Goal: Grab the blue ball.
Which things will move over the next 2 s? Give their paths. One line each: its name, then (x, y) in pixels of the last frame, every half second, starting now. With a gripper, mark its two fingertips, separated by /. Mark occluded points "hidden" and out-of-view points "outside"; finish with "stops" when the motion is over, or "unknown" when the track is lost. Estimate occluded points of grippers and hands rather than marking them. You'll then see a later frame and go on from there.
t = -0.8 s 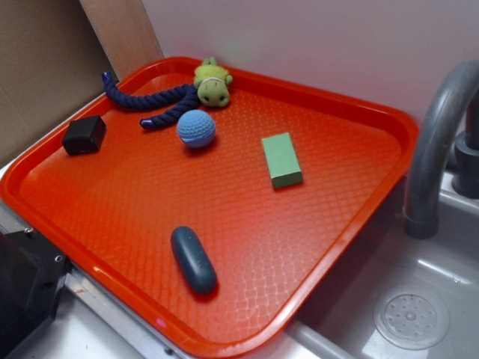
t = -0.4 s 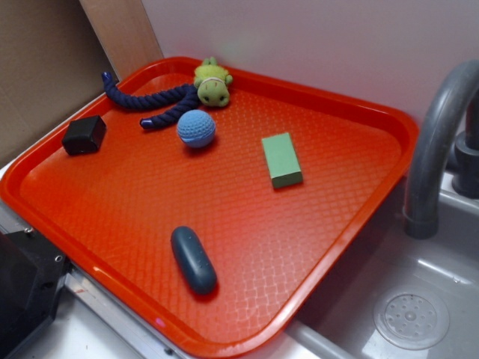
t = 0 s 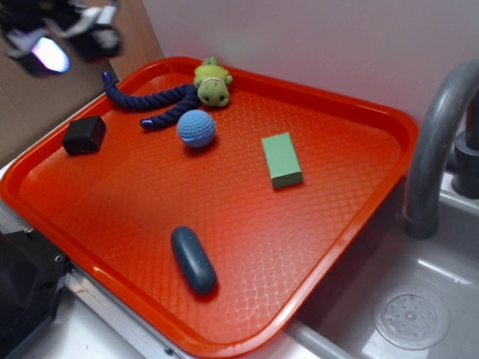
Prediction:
blue crocheted ball: (196, 129) (196, 130) (195, 135) (194, 140) (194, 143)
robot's right gripper: (55, 63)/(99, 52) (115, 98)/(158, 79) (134, 108)/(176, 89) (194, 132)/(230, 122) (144, 115)/(171, 111)

